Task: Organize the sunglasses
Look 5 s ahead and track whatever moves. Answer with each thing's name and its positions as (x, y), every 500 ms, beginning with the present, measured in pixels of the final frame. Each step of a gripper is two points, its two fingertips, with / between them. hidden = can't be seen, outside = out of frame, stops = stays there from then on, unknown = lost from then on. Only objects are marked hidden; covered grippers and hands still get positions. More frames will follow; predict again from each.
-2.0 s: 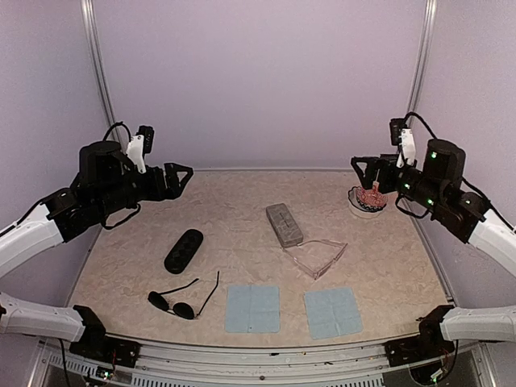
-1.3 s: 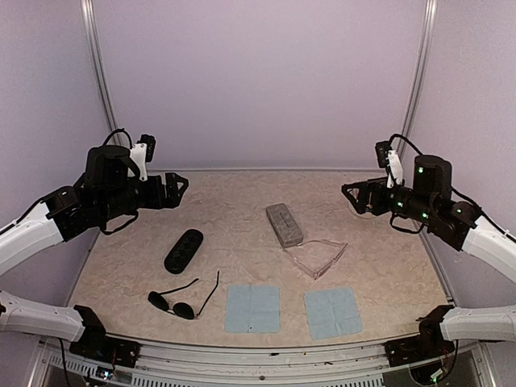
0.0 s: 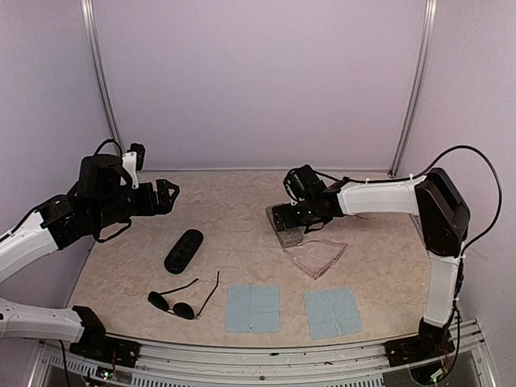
grey glasses case with green lining: (284, 225) (283, 225) (281, 226) (280, 226) (271, 217) (257, 223) (247, 253) (244, 252) (244, 238) (244, 237) (240, 228)
robot's left gripper: (147, 191)/(178, 189) (146, 192)/(176, 188) (146, 192)/(175, 188) (146, 192)/(175, 187) (144, 191)/(173, 185) (167, 190)/(190, 186) (203, 225)/(217, 223) (218, 253)/(219, 241) (225, 255)/(216, 239) (225, 255)/(218, 241) (222, 247)/(218, 234)
robot's right gripper: (274, 222)/(303, 216) (269, 228)/(297, 222) (271, 226)/(291, 221) (269, 228)/(290, 222) (263, 226)/(281, 217) (253, 241)/(263, 217) (252, 267)/(249, 240) (246, 261)/(244, 240) (243, 247)/(244, 230) (244, 246)/(245, 231) (251, 254)/(255, 228)

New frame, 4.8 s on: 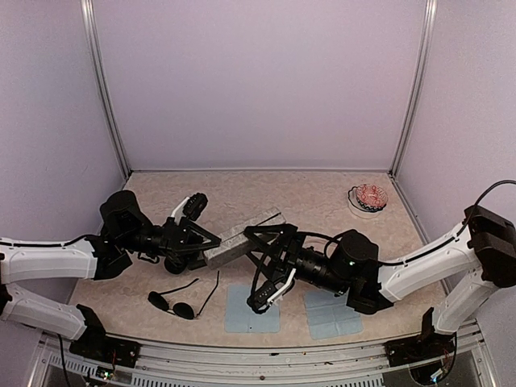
grey glasses case with green lining: (245, 239) (233, 215) (234, 197) (234, 183) (233, 177) (235, 178) (242, 184) (250, 200) (257, 208) stops
robot's left gripper: (225, 255)/(219, 242) (217, 232)/(217, 222) (217, 215)/(220, 210) (221, 205)/(221, 204) (220, 200)/(215, 198) (222, 201)/(216, 201) (224, 206)/(218, 205) (228, 216)/(224, 216) (231, 217)/(227, 215) (232, 215)/(224, 207) (230, 216)/(219, 201)
robot's right gripper: (244, 250)/(246, 231) (261, 244)/(279, 203) (254, 207)/(277, 193) (236, 199)/(244, 196) (236, 186)/(236, 185) (234, 182)/(233, 183) (242, 192)/(238, 190) (249, 209)/(247, 204) (257, 221)/(255, 212) (261, 229)/(259, 214) (261, 241)/(260, 220)

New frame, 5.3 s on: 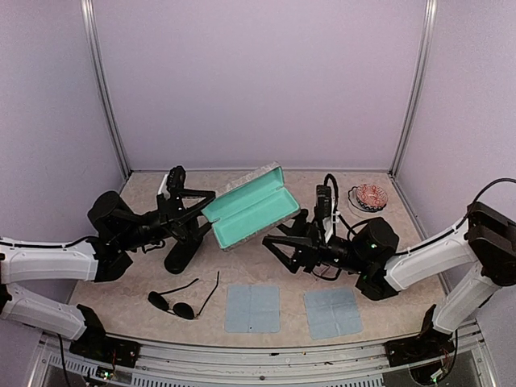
grey glasses case with green lining: (251, 207) (244, 199) (246, 196) (246, 197) (251, 193) (253, 196) (258, 213) (263, 228) (259, 226) (256, 224) (254, 222)
robot's left gripper: (223, 211)/(214, 195) (217, 205)/(210, 192) (216, 201)/(212, 192) (215, 201)/(212, 195) (186, 199)/(191, 186) (133, 171)/(149, 156) (125, 182)/(148, 173) (128, 188)/(153, 183) (130, 192)/(155, 188) stops
robot's right gripper: (265, 239)/(268, 215) (262, 210)/(265, 206) (252, 198)/(255, 202) (254, 199)/(255, 201) (261, 194)/(265, 194) (266, 194)/(269, 189) (262, 207)/(262, 202) (261, 219)/(260, 214) (256, 221)/(255, 215) (253, 220)/(251, 210) (270, 213)/(271, 202)

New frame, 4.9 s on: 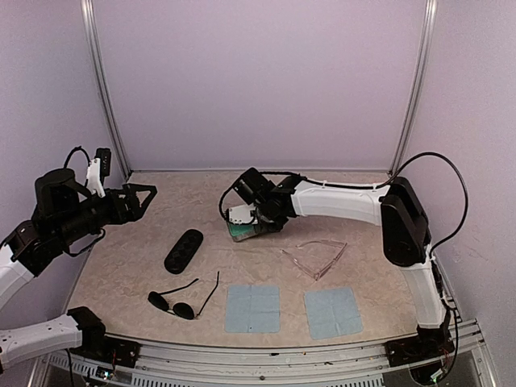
robot's left gripper: (131, 193)/(155, 189) (130, 195)/(154, 190) (131, 197)/(155, 191) (132, 197)/(156, 191) (132, 198)/(156, 192) (135, 199)/(159, 194) (142, 204)/(166, 199) stops
robot's right gripper: (265, 221)/(264, 209) (289, 189)/(289, 188) (281, 206)/(281, 206) (277, 225)/(277, 225) (270, 238)/(270, 238) (276, 218)/(284, 214) (274, 262)/(285, 249) (257, 294)/(262, 279) (252, 291)/(254, 277) (251, 291)/(253, 280) (251, 289)/(252, 282)

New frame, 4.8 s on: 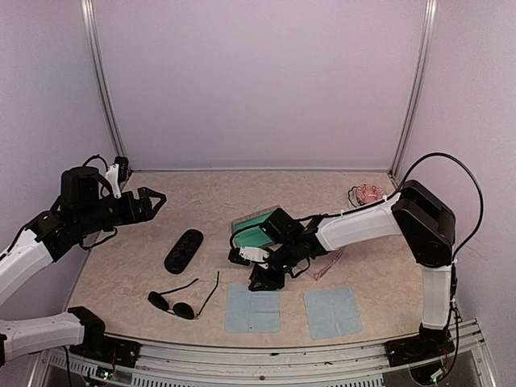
light blue cleaning cloth: (252, 309) (252, 309) (252, 309) (253, 308) (253, 310) (253, 315) (253, 317) stops
robot's right gripper: (251, 290)/(252, 281) (250, 290)/(251, 284) (250, 289)/(250, 288) (253, 286)/(253, 286) (249, 292)/(249, 292) (249, 305)/(249, 304) (246, 317)/(246, 317) (246, 319)/(246, 319) (244, 315)/(244, 315) (245, 320)/(245, 320) (248, 332)/(249, 322)

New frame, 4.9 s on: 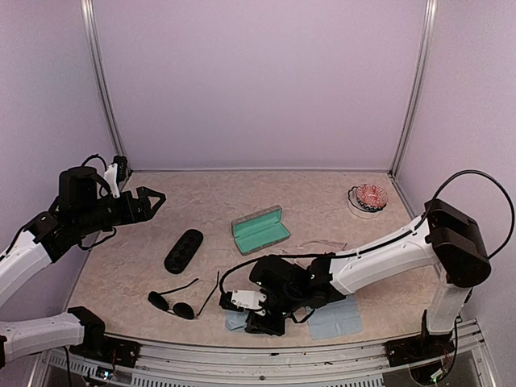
light blue cleaning cloth: (252, 320) (252, 320) (252, 320) (252, 321) (252, 322) (252, 322) (252, 322) (253, 322) (253, 320) (259, 314) (270, 307)
robot's left gripper: (140, 202)/(164, 197) (145, 205)/(169, 200) (148, 209)/(173, 205) (148, 209)/(173, 206) (148, 209)/(173, 206) (148, 209)/(173, 206) (148, 209)/(173, 206) (148, 209)/(174, 207) (148, 210)/(174, 207) (156, 215)/(181, 213) (210, 247)/(236, 255)
robot's right gripper: (247, 332)/(248, 324) (257, 310)/(260, 302) (254, 309)/(254, 309) (253, 318)/(253, 318) (260, 330)/(260, 330) (266, 318)/(270, 310) (272, 318)/(280, 306) (272, 322)/(276, 314) (273, 314)/(275, 312) (278, 306)/(278, 306) (290, 301)/(290, 301)

